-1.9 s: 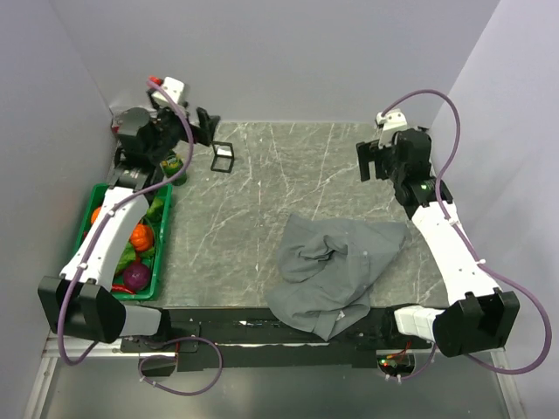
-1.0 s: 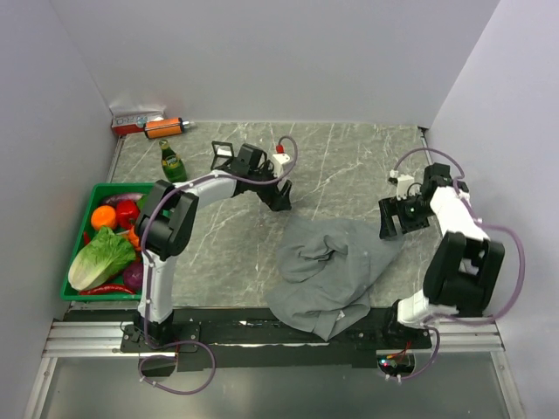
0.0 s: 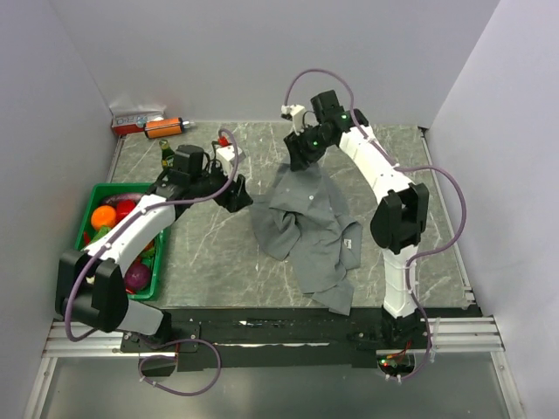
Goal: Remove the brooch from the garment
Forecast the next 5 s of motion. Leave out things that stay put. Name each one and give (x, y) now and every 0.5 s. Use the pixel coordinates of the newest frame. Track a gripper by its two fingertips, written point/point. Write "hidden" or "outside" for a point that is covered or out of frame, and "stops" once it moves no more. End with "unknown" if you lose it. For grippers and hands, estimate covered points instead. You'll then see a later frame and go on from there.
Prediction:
grey button-up shirt: (312, 231) (312, 228) (312, 226) (312, 226) (313, 225) (310, 235) (310, 236) (310, 236) (312, 226) (318, 174) (297, 204)
round blue brooch: hidden hidden hidden hidden (335, 197) (327, 206) (327, 206) (327, 206) (328, 195) (335, 137) (328, 209)
robot's left gripper: (239, 189)/(252, 201) (241, 201)/(255, 211) (246, 195)/(258, 201) (253, 197)/(253, 197) (210, 183)/(210, 183) (201, 223)/(201, 223) (198, 220)/(198, 220) (199, 212)/(199, 212) (201, 196)/(201, 196) (201, 164)/(201, 164) (193, 207)/(204, 223)
robot's right gripper: (294, 169)/(303, 160) (359, 199)/(373, 191) (352, 221)/(366, 211) (356, 223)/(358, 222) (398, 231)/(398, 231) (386, 215)/(397, 209) (380, 194)/(392, 190) (367, 191)/(376, 188) (377, 175)/(377, 175) (406, 105)/(406, 105) (386, 222)/(386, 222)

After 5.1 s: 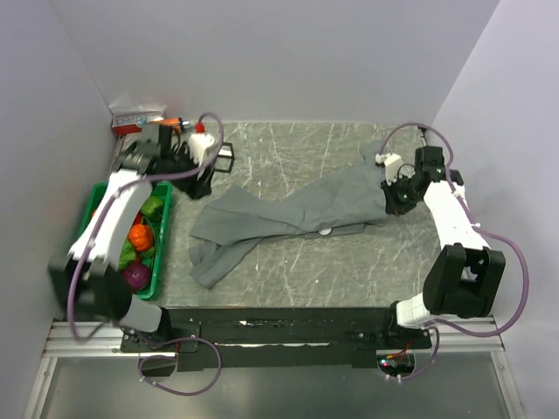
grey button-up shirt: (291, 212) (291, 212) (291, 212) (291, 212) (299, 188) (314, 146) (313, 141) (316, 193) (306, 241) (297, 241) (295, 233)
round blue brooch: (326, 229) (327, 228) (327, 228) (327, 228) (332, 191) (342, 128) (358, 119) (373, 158) (340, 180) (321, 191) (314, 187)
robot's left gripper: (198, 180)/(211, 193) (211, 197)/(221, 202) (208, 201)/(217, 205) (209, 209)/(212, 210) (206, 179)/(206, 179) (161, 86)/(161, 86) (116, 80)/(116, 80) (100, 95)/(100, 95) (186, 185)/(186, 185) (190, 183)/(190, 183) (179, 179)/(193, 185)
robot's right gripper: (388, 212)/(388, 212) (386, 201)/(386, 201) (384, 202)/(384, 202) (383, 201)/(383, 201) (393, 173)/(393, 173) (434, 80)/(434, 80) (490, 79)/(490, 79) (518, 82)/(518, 82) (395, 151)/(395, 151) (366, 149)/(367, 148) (361, 159)/(376, 148)

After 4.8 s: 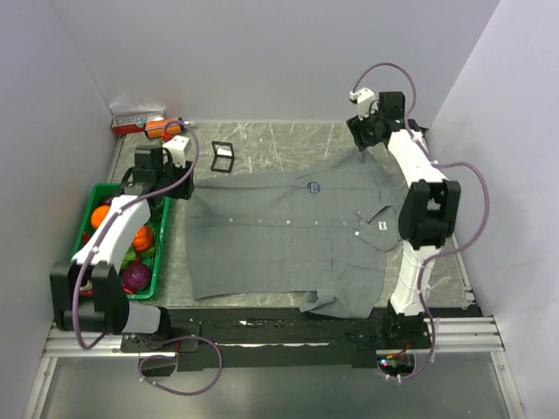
grey button-up shirt: (295, 233) (295, 233) (304, 230) (307, 228) (307, 227) (307, 227) (307, 227) (307, 226) (309, 224) (310, 222) (312, 219)
robot's left gripper: (180, 184)/(193, 187) (193, 219)/(200, 224) (197, 244)/(202, 249) (209, 242)/(216, 248) (225, 200)/(234, 203) (221, 208)/(228, 210) (220, 211)/(227, 213) (220, 212)/(227, 214) (221, 214)/(228, 216) (222, 212)/(229, 214) (223, 209)/(230, 211)
robot's right gripper: (356, 143)/(371, 134) (364, 225)/(372, 217) (379, 232)/(384, 226) (366, 186)/(374, 177) (326, 166)/(337, 152) (318, 176)/(327, 159) (312, 184)/(317, 166) (312, 184)/(317, 169) (314, 175)/(318, 163) (316, 167)/(317, 163) (313, 177)/(318, 168)

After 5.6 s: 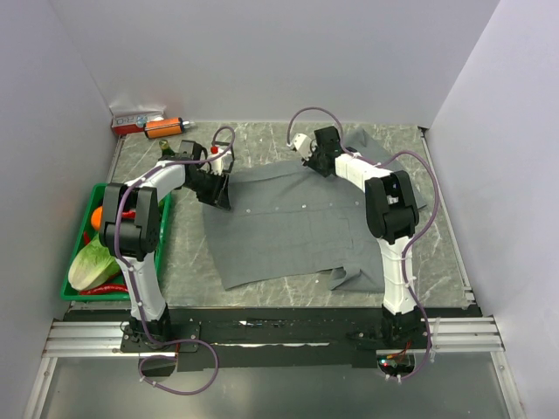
grey button-up shirt: (314, 216) (316, 210) (316, 210) (316, 210) (316, 210) (316, 210) (317, 210) (318, 210) (317, 213) (317, 213) (309, 230)
round blue brooch: hidden hidden hidden hidden hidden hidden hidden hidden hidden (333, 172) (324, 184)
robot's left gripper: (223, 207)/(230, 209) (224, 207)/(231, 208) (226, 204)/(233, 206) (233, 204)/(240, 205) (233, 209)/(240, 209) (231, 212)/(238, 212) (232, 212)/(239, 213) (232, 214)/(238, 214) (226, 223)/(231, 224) (235, 223)/(239, 225) (218, 234)/(222, 237)
robot's right gripper: (322, 169)/(323, 167) (327, 164)/(327, 164) (322, 173)/(322, 173) (312, 167)/(322, 160) (321, 175)/(330, 167) (327, 166)/(334, 159) (330, 165)/(335, 160) (332, 168)/(332, 168) (317, 179)/(317, 179) (344, 172)/(347, 169) (358, 217)/(359, 215)

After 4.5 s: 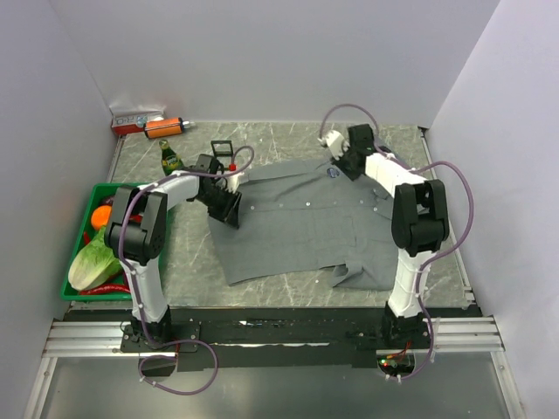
grey button-up shirt: (317, 213) (308, 231) (295, 249) (295, 250) (295, 250) (296, 247) (297, 239) (299, 233) (299, 231) (294, 232) (290, 232)
round blue brooch: (333, 172) (323, 185) (322, 202) (322, 203) hidden hidden hidden hidden hidden hidden (297, 171)
robot's left gripper: (234, 225)/(238, 227) (216, 235)/(220, 238) (210, 216)/(215, 219) (224, 203)/(229, 204) (223, 204)/(229, 204) (223, 204)/(229, 205) (223, 204)/(229, 205) (223, 204)/(229, 205) (224, 204)/(230, 204) (242, 186)/(247, 187) (277, 163)/(281, 165)
robot's right gripper: (348, 175)/(351, 172) (356, 221)/(358, 218) (338, 205)/(347, 191) (324, 206)/(328, 189) (320, 212)/(320, 198) (320, 204)/(321, 195) (321, 190)/(321, 187) (323, 179)/(323, 179) (323, 178)/(323, 178) (314, 179)/(314, 179) (300, 168)/(300, 168)

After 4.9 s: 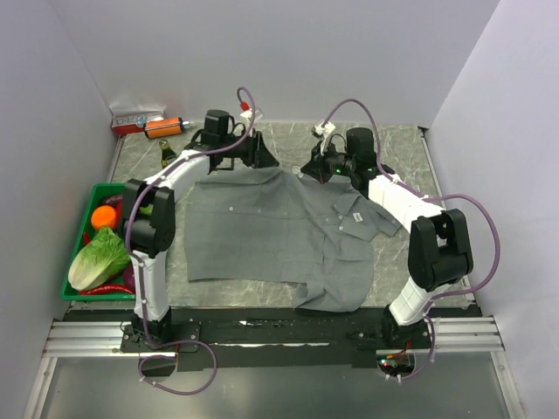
robot's left gripper: (275, 162)/(278, 164) (286, 173)/(289, 174) (295, 185)/(296, 187) (277, 177)/(279, 179) (270, 177)/(274, 182) (281, 179)/(283, 186) (289, 187)/(290, 193) (292, 186)/(293, 188) (295, 183)/(295, 183) (296, 180)/(296, 180) (297, 186)/(297, 186)
robot's right gripper: (301, 169)/(301, 169) (298, 166)/(298, 166) (294, 164)/(294, 164) (293, 174)/(297, 170) (303, 178)/(308, 172) (304, 176)/(309, 170) (304, 176)/(309, 170) (305, 177)/(310, 172) (312, 176)/(318, 171) (300, 189)/(306, 186) (303, 188)/(309, 181)

